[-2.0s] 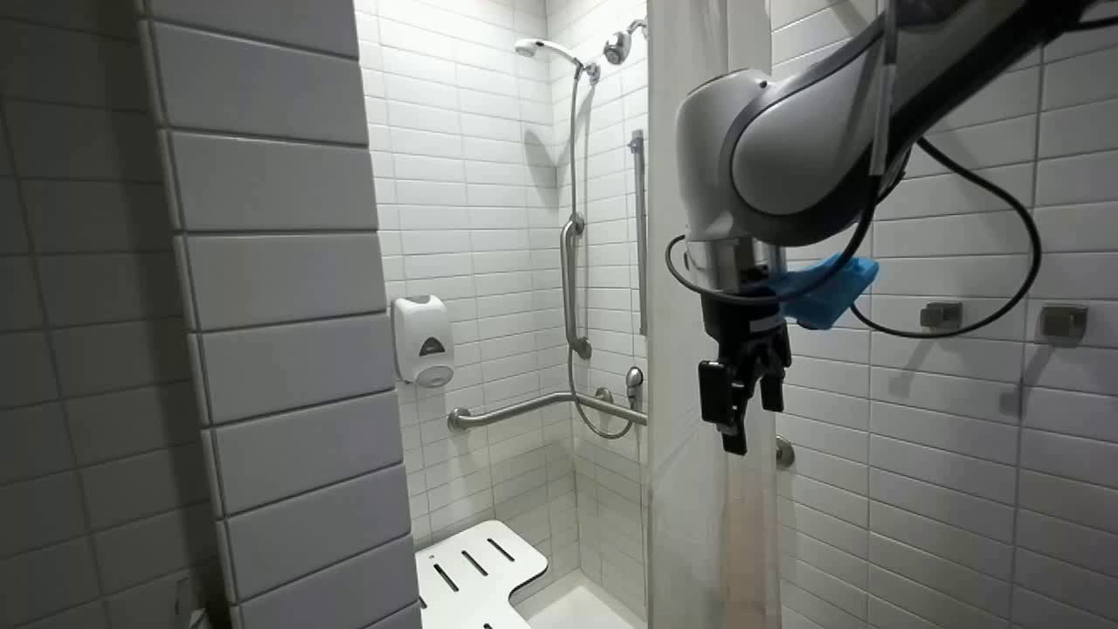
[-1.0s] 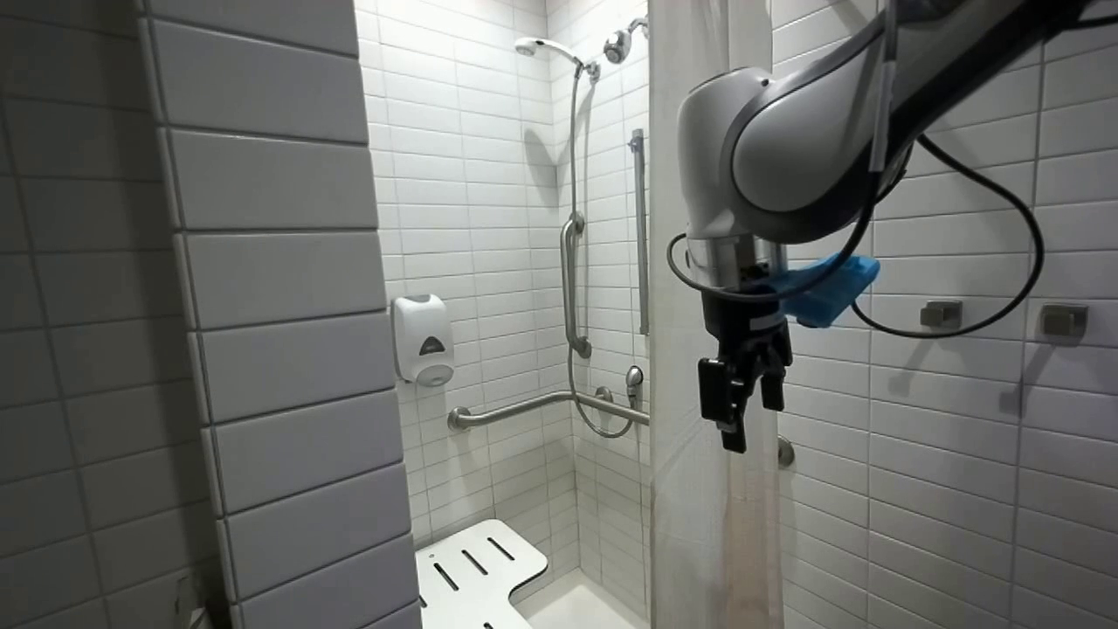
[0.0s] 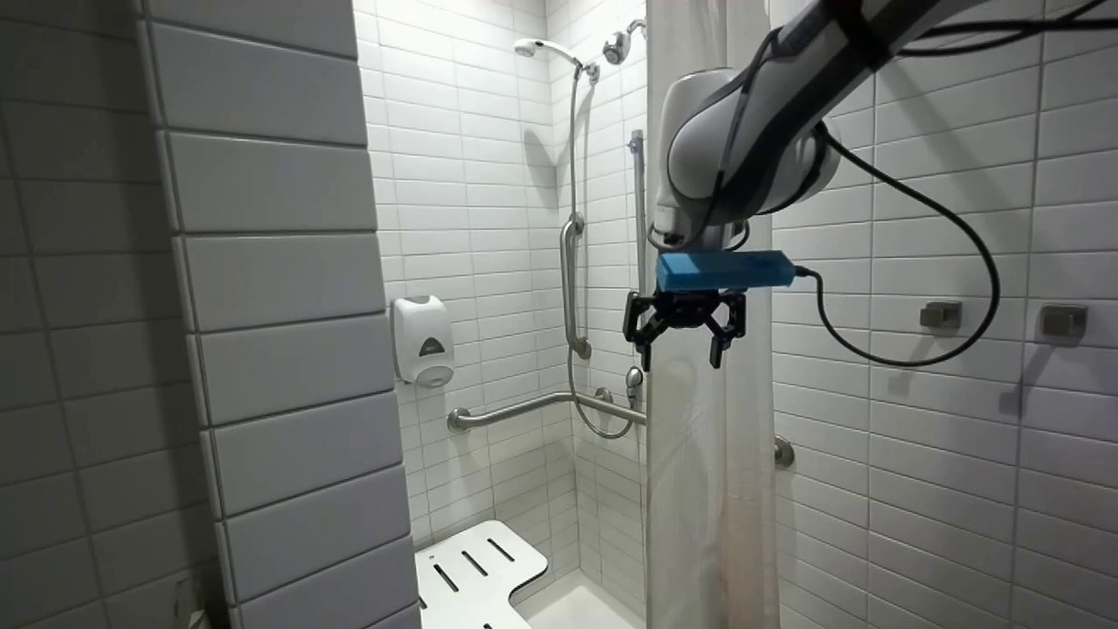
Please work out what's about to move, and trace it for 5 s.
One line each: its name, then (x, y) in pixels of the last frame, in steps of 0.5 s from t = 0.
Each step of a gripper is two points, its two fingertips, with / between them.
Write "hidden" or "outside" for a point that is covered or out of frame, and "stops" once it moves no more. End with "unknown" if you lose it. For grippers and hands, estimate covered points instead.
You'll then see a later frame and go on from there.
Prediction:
gripper: (712, 369)/(649, 373) (676, 347)/(616, 333) (658, 319)/(605, 301) (673, 327)/(625, 310) (669, 334)/(623, 320) (673, 319)/(636, 306) (672, 317)/(637, 307) (669, 318)/(632, 308) (668, 318)/(632, 309) (668, 319)/(632, 309) (657, 329)/(625, 317)

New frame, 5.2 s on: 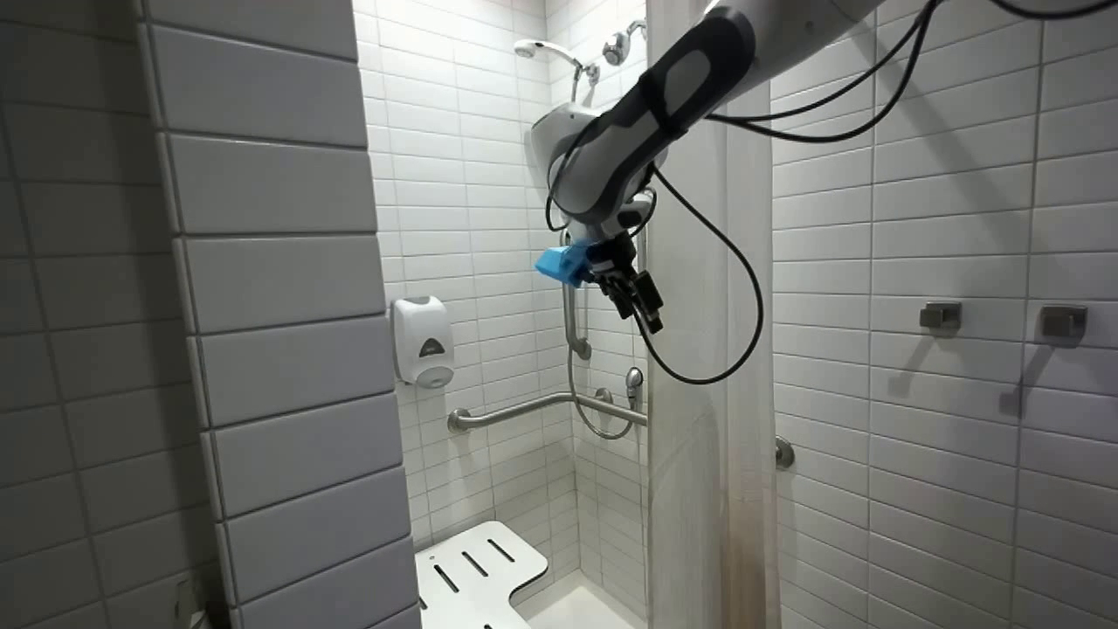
gripper: (658, 332)/(631, 318) (672, 351)/(654, 339) (667, 350)/(661, 346) (661, 345)/(661, 344) (652, 345)/(651, 344) (641, 342)/(641, 342) (632, 329)/(632, 329) (632, 323)/(631, 322) (632, 322)/(632, 322) (639, 316)/(638, 316) (649, 322)/(648, 322)

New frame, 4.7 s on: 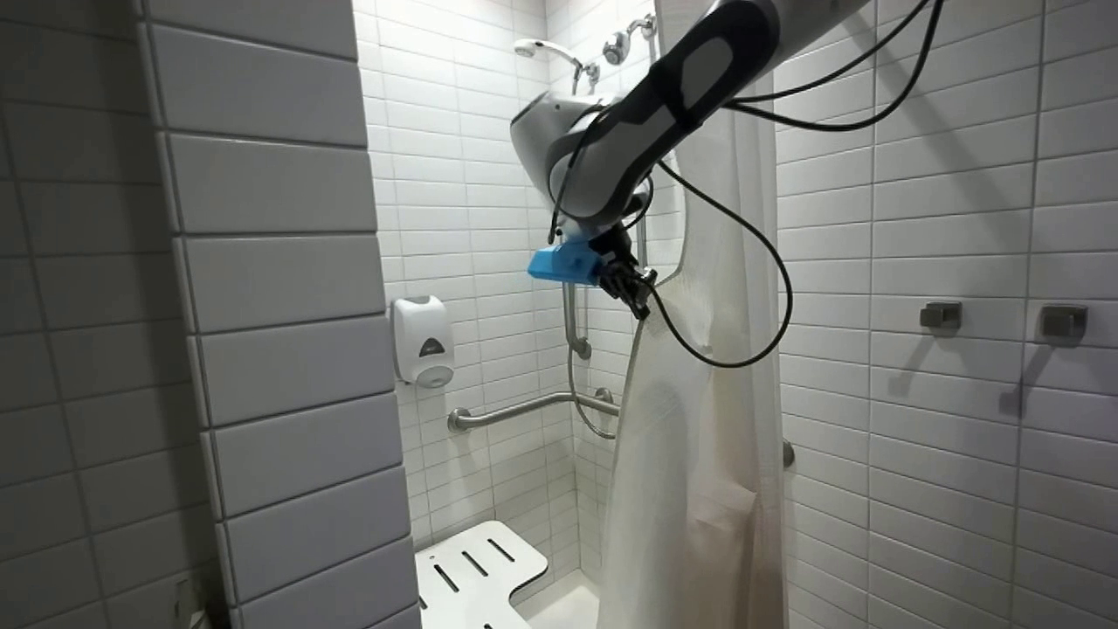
white shower curtain: (709, 334) (714, 334) (709, 330) (710, 327) (710, 327) (706, 327) (701, 329) (695, 331) stops
gripper: (645, 317)/(645, 317) (650, 323)/(649, 323) (656, 324)/(655, 324) (662, 330)/(660, 330) (656, 328)/(655, 328) (646, 321)/(644, 322) (636, 314)/(634, 314) (630, 311)/(628, 312) (621, 307)/(619, 308) stops

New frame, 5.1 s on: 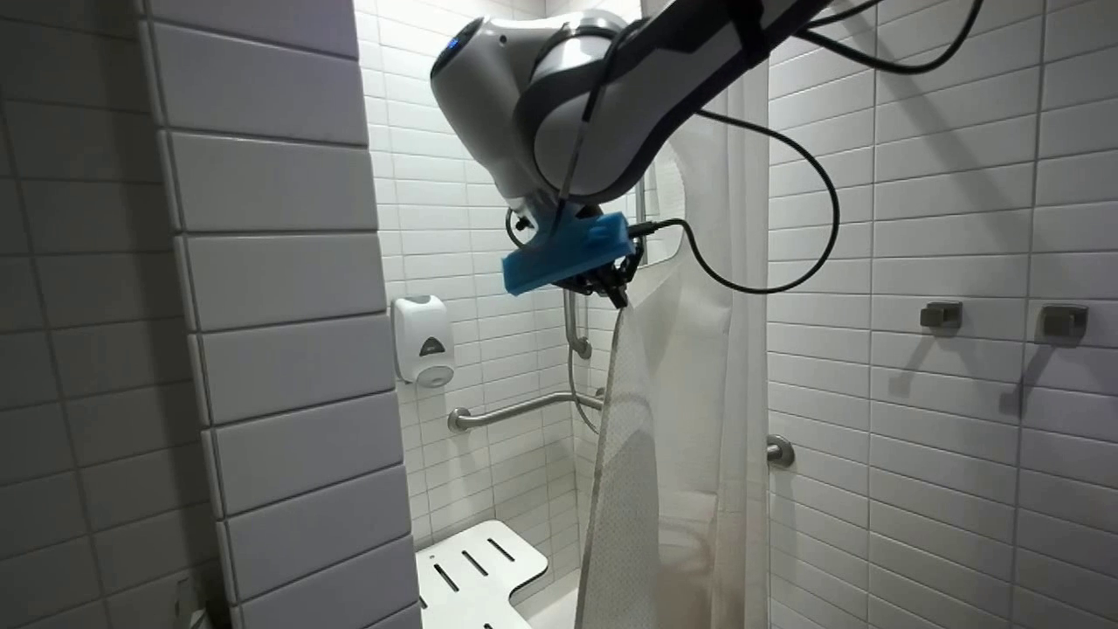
white shower curtain: (688, 334) (688, 334) (688, 334) (682, 334) (676, 335) (671, 335) stops
gripper: (623, 304)/(622, 305) (629, 297)/(627, 297) (625, 290)/(624, 290) (619, 283)/(618, 283) (614, 273)/(613, 274) (607, 261)/(606, 262) (598, 263)/(596, 264) (590, 268)/(589, 269) (582, 269)/(580, 270) (583, 274)/(582, 275) (583, 278)/(581, 279)

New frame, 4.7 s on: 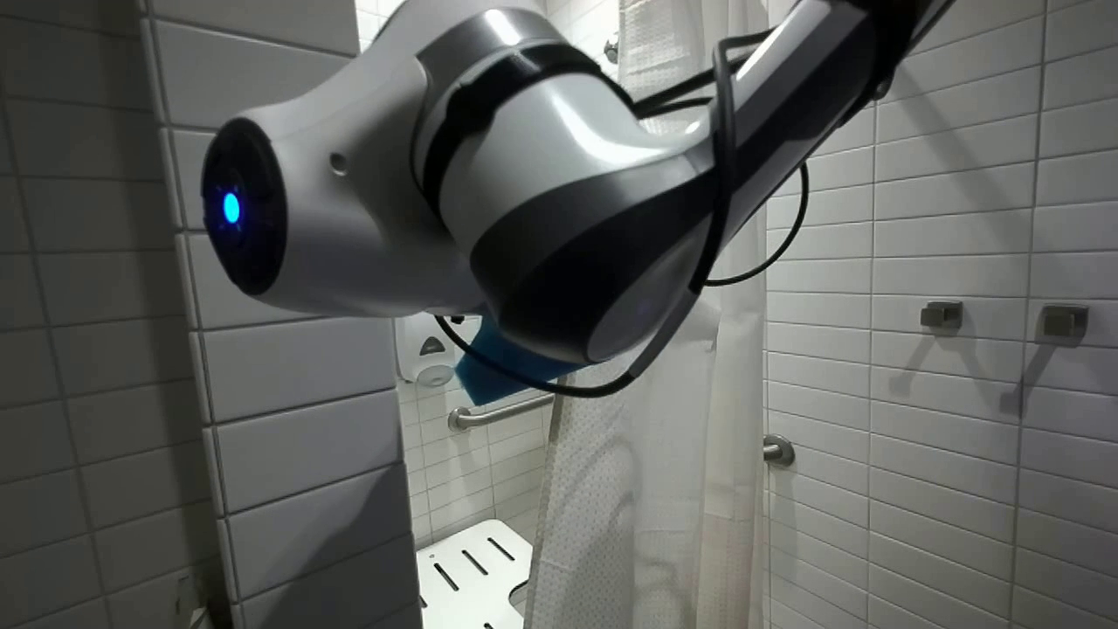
white shower curtain: (664, 335) (661, 335) (659, 335) (652, 335) (645, 335) (641, 335) (641, 335) (640, 335) (636, 335) (631, 335) (624, 335)
gripper: (584, 276)/(583, 277) (582, 278)/(581, 279) (571, 270)/(569, 271) (542, 256)/(540, 256) (538, 272)/(536, 273) (539, 277)/(537, 278) (540, 275)/(539, 275) (536, 273)/(534, 274) (530, 276)/(528, 277) (517, 285)/(515, 286) (500, 292)/(498, 293)

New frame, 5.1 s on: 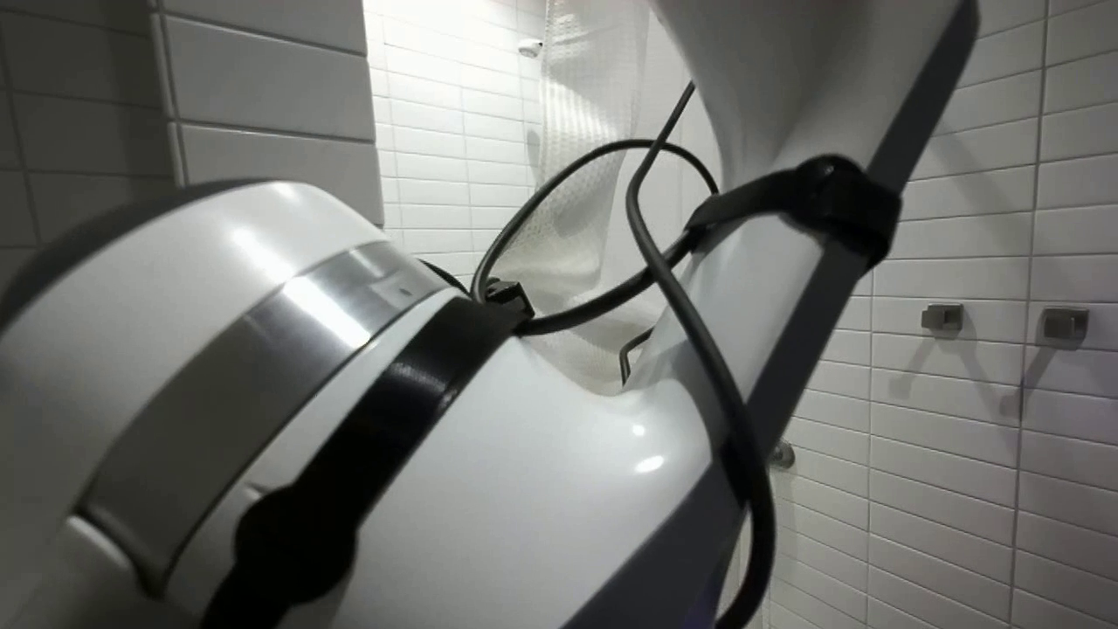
white shower curtain: (624, 335) (621, 335) (618, 334) (615, 334) (609, 334) (605, 334) (603, 334) (600, 334) (616, 330) (649, 324) (666, 320)
gripper: (498, 293)/(496, 294) (486, 297)/(484, 297) (479, 305)/(477, 306) (469, 311)/(468, 312) (457, 311)/(456, 312) (445, 306)/(444, 307) (442, 311)/(441, 312) (433, 311)/(431, 311) (433, 306)/(431, 306) (439, 292)/(415, 300) (453, 284)/(386, 306)

